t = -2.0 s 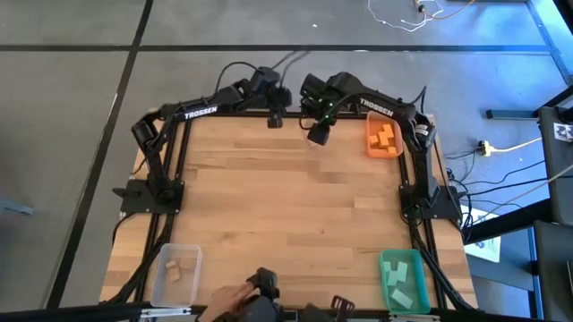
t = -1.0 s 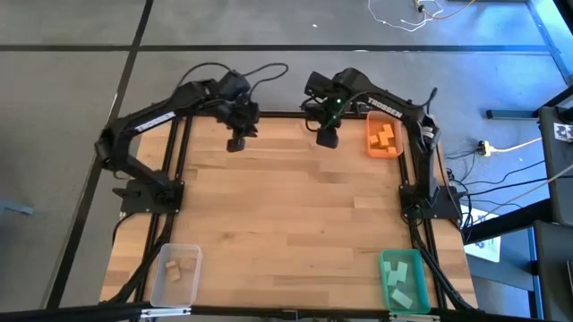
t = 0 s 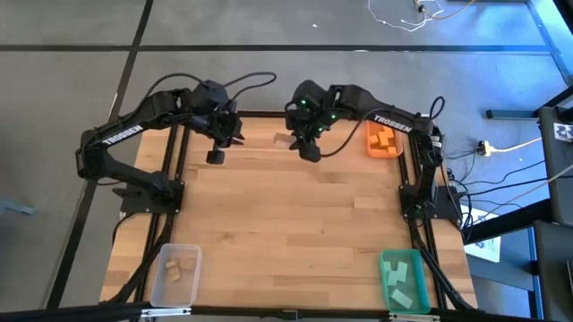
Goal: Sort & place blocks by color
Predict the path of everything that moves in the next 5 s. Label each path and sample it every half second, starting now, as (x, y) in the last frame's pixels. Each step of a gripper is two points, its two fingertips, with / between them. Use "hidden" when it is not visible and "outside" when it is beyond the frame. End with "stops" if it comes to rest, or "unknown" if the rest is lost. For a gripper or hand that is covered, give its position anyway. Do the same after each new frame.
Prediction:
robot's left gripper: (244, 140)/(243, 144) (245, 140)/(244, 144) (245, 139)/(244, 142) (238, 136)/(237, 142) (239, 134)/(233, 148) (240, 132)/(233, 147) (246, 129)/(241, 144) (264, 129)/(258, 145) (280, 138)/(272, 153) (290, 139)/(283, 152) (290, 143)/(284, 155)

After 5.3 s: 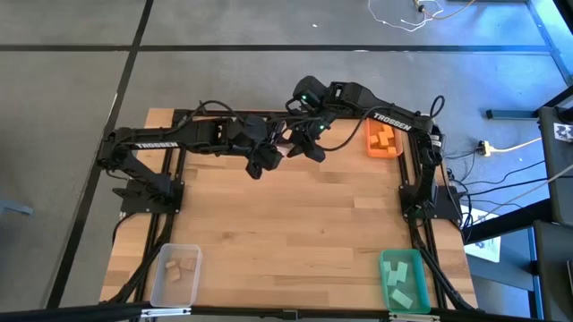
short wooden block: (282, 148) (281, 150) (280, 150) hidden hidden hidden hidden hidden hidden (187, 274) (187, 274)
robot's left gripper: (290, 144)/(284, 156) (288, 147)/(284, 154) (278, 150)/(275, 157) (228, 175)/(226, 182) (183, 222)/(184, 229) (180, 261)/(182, 268) (176, 274)/(179, 280) (174, 269)/(180, 278) (186, 257)/(193, 265) (211, 198)/(218, 202) (221, 178)/(228, 182)
robot's right gripper: (288, 157)/(286, 151) (288, 158)/(286, 151) (289, 156)/(286, 146) (294, 146)/(292, 134) (295, 142)/(293, 130) (295, 142)/(292, 130) (294, 142)/(292, 130) (295, 142)/(292, 130) (302, 128)/(305, 117) (306, 119)/(316, 112) (307, 129)/(317, 123)

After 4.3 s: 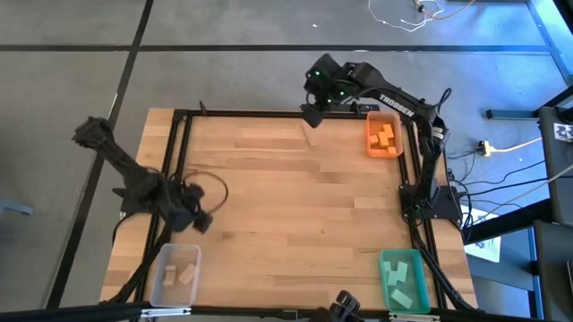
long wooden block: (309, 133) (309, 133) (309, 133) (302, 136) (289, 142) (277, 147) (268, 156) (261, 166) (256, 174) stops
robot's left gripper: (201, 220)/(209, 225) (218, 181)/(225, 185) (222, 176)/(229, 180) (222, 175)/(229, 179) (222, 173)/(229, 178) (226, 164)/(231, 173) (236, 158)/(240, 169) (247, 169)/(250, 180) (248, 172)/(250, 183) (252, 171)/(254, 182) (254, 174)/(255, 179)
robot's right gripper: (306, 116)/(314, 106) (307, 123)/(317, 117) (307, 138)/(316, 131) (307, 142)/(314, 136) (310, 141)/(311, 139) (285, 150)/(285, 147) (268, 174)/(268, 171) (267, 184)/(266, 181) (264, 180)/(263, 177) stops

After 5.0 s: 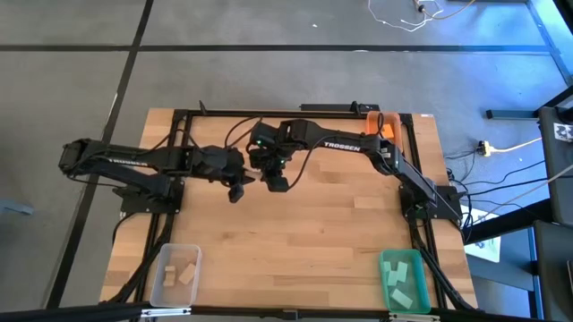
long wooden block: (253, 174) (236, 190) (219, 206) (196, 231) (182, 252) (180, 266) (180, 278) (179, 282) (178, 285) stops
small wooden cube: (170, 270) (170, 270) (170, 270) (170, 270) (170, 270) hidden hidden hidden hidden hidden (174, 252)
small wooden block: (169, 280) (169, 280) (169, 280) (169, 280) (169, 280) (169, 280) (169, 280) hidden hidden hidden (172, 261)
robot's left gripper: (254, 174)/(255, 179) (253, 179)/(253, 181) (219, 201)/(220, 202) (186, 228)/(187, 230) (170, 246)/(170, 248) (172, 264)/(172, 266) (170, 266)/(171, 271) (174, 263)/(174, 267) (172, 263)/(174, 269) (182, 254)/(184, 259) (209, 207)/(210, 209)
robot's right gripper: (262, 181)/(261, 178) (263, 183)/(262, 177) (274, 181)/(273, 175) (275, 178)/(275, 172) (276, 176)/(275, 170) (274, 174)/(273, 168) (274, 173)/(273, 167) (274, 172)/(273, 166) (274, 172)/(273, 166) (287, 150)/(286, 144) (316, 144)/(316, 140)

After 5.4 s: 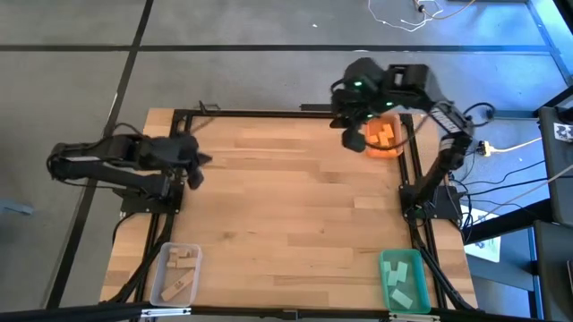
robot's left gripper: (213, 160)/(213, 160) (192, 130)/(192, 130) (178, 128)/(178, 128) (180, 132)/(180, 132) (199, 141)/(199, 141) (217, 157)/(217, 157) (224, 165)/(224, 165) (228, 169)/(228, 169) stops
robot's right gripper: (330, 129)/(330, 128) (371, 125)/(371, 125) (378, 134)/(378, 134) (379, 142)/(379, 142) (370, 149)/(370, 149) (362, 161)/(362, 161) (357, 168)/(357, 168) (357, 172)/(357, 172) stops

